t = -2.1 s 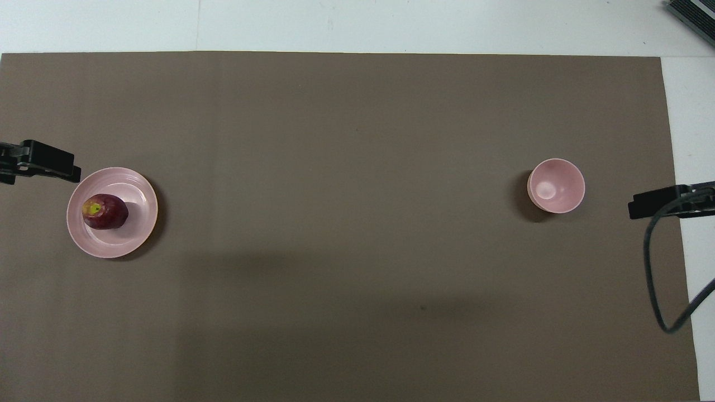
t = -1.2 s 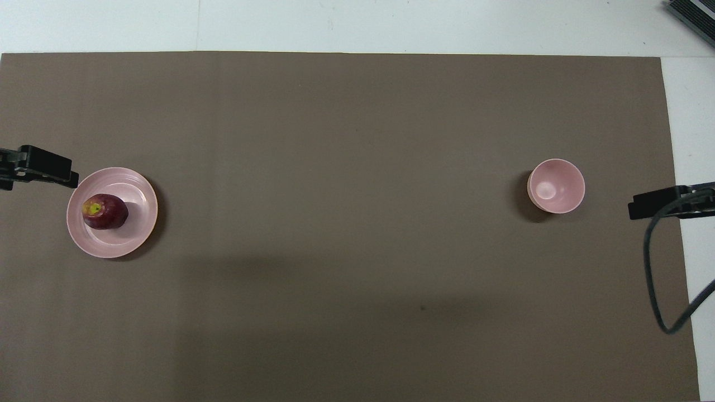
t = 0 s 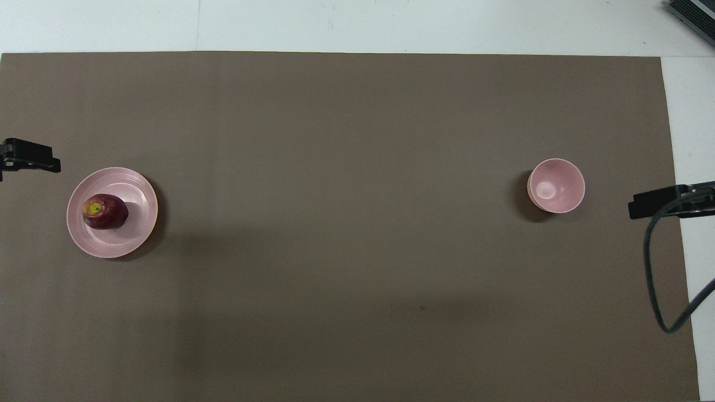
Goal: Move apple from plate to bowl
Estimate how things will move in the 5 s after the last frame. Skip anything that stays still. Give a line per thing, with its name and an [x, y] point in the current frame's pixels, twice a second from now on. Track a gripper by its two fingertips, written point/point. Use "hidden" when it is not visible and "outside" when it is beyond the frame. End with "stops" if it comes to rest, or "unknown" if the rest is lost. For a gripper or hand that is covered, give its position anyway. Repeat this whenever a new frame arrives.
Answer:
dark red apple: [105, 211] [105, 211] [105, 211] [105, 211] [104, 210] [98, 198] [85, 177] [142, 172] [221, 185] [275, 204] [292, 202]
robot's left gripper: [53, 165]/outside [96, 171]/[50, 178] [124, 194]/[82, 197] [119, 205]/[79, 207] [122, 208]/[86, 210] [116, 193]/[82, 195] [103, 170]/[66, 173] [159, 160]/[125, 174] [244, 171]/[211, 194] [291, 187]/[262, 217] [305, 184]/[282, 218]
robot's right gripper: [705, 207]/[636, 211] [704, 207]/[635, 211] [698, 210]/[630, 213] [662, 213]/[600, 217] [594, 199]/[544, 200] [539, 186]/[497, 185] [475, 171]/[443, 164] [435, 178]/[411, 170] [415, 188]/[399, 177] [406, 199]/[390, 190] [397, 201]/[379, 193]

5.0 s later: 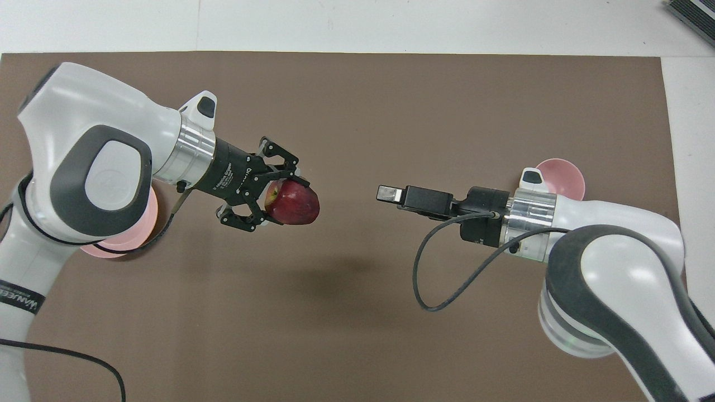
dark red apple: [293, 202] [330, 199] [344, 199] [364, 203] [377, 204] [377, 204] [377, 204] [377, 204] [377, 204] [393, 202] [462, 196]
robot's left gripper: [306, 184]/[284, 218] [340, 181]/[324, 218] [350, 175]/[336, 216] [374, 184]/[361, 227] [385, 182]/[373, 225] [385, 182]/[373, 225] [386, 183]/[373, 226] [386, 183]/[373, 226] [377, 173]/[362, 226] [317, 165]/[296, 213] [260, 166]/[225, 204]
robot's right gripper: [397, 202]/[378, 193] [389, 203]/[369, 194] [392, 202]/[372, 192] [387, 202]/[366, 194] [378, 208]/[355, 200] [378, 209]/[355, 200] [375, 208]/[354, 200] [374, 208]/[354, 200] [373, 209]/[353, 200] [383, 207]/[361, 200] [476, 199]/[449, 199]

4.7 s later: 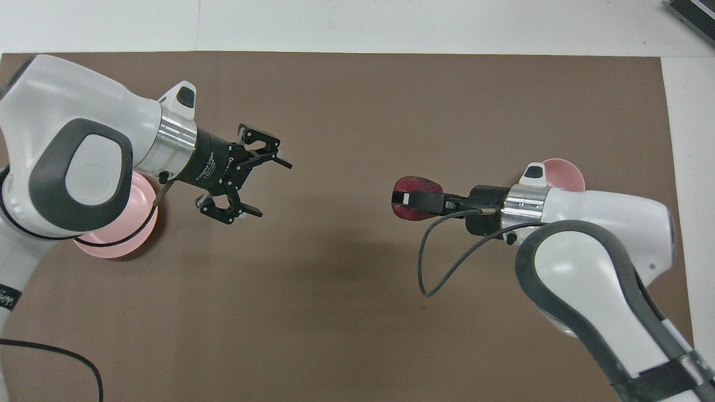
dark red apple: [418, 198] [498, 195] [548, 190] [558, 183] [560, 180] [556, 183] stops
robot's left gripper: [289, 165]/[262, 210] [238, 168]/[196, 196] [162, 171]/[110, 170] [100, 171]/[41, 166] [81, 175]/[19, 167] [62, 177]/outside [75, 174]/[10, 175] [74, 176]/[10, 173] [69, 177]/[4, 173] [59, 176]/outside [59, 177]/outside
robot's right gripper: [415, 202]/[392, 197] [507, 196]/[476, 201] [563, 188]/[529, 199] [582, 174]/[546, 187] [578, 175]/[543, 187] [574, 180]/[540, 191] [574, 181]/[541, 192] [577, 180]/[540, 192] [578, 179]/[540, 191] [609, 167]/[563, 177] [670, 186]/[612, 189]

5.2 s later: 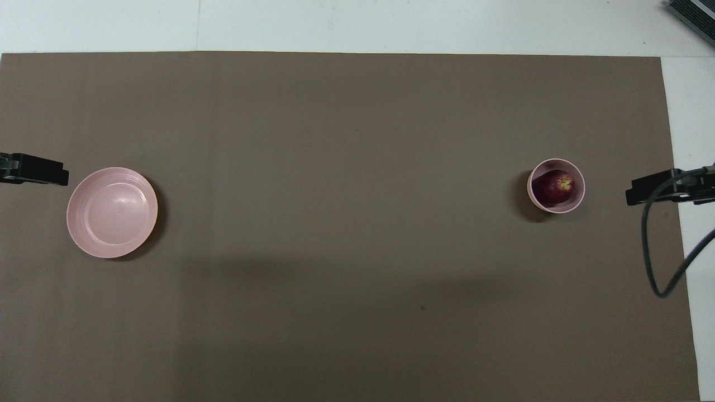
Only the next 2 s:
robot's left gripper: [60, 177]/outside [62, 194]/outside stops
robot's right gripper: [694, 197]/[631, 197] [711, 201]/[645, 201] outside/[652, 201] stops

